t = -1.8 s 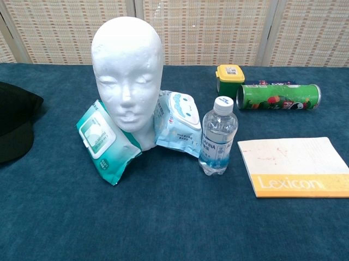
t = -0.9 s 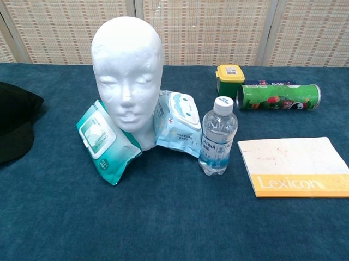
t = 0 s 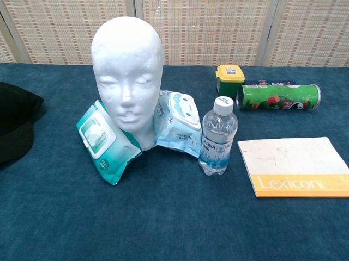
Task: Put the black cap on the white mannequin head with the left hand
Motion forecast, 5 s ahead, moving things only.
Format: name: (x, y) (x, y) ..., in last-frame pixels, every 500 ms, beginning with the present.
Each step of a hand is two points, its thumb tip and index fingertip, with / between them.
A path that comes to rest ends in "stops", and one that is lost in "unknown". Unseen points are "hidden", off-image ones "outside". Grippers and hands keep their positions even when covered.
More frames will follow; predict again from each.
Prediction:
black baseball cap: (13, 119) (13, 119) (13, 119) (13, 119) (13, 119) (12, 118) (9, 110) (9, 103) (9, 101) (9, 100) (9, 98)

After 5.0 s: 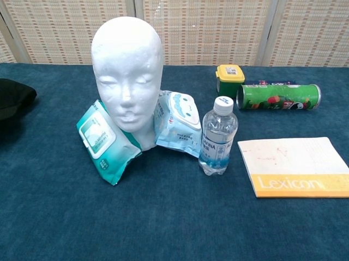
black baseball cap: (9, 98) (9, 96) (3, 90) (4, 86) (11, 65) (22, 36) (49, 20) (85, 14) (111, 27) (122, 40) (125, 55)
left robot hand: outside outside outside outside outside outside outside (18, 8)/(11, 6) (58, 43)/(46, 35) (76, 70)/(63, 64) (86, 92)/(74, 81)

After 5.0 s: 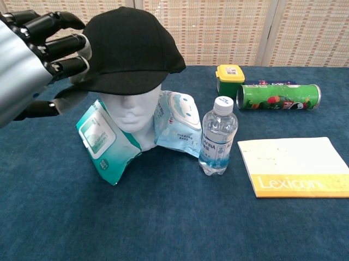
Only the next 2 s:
left robot hand: (86, 92)/(74, 81) (55, 98)/(72, 52) (22, 106)/(51, 37) (0, 111)/(21, 41) outside

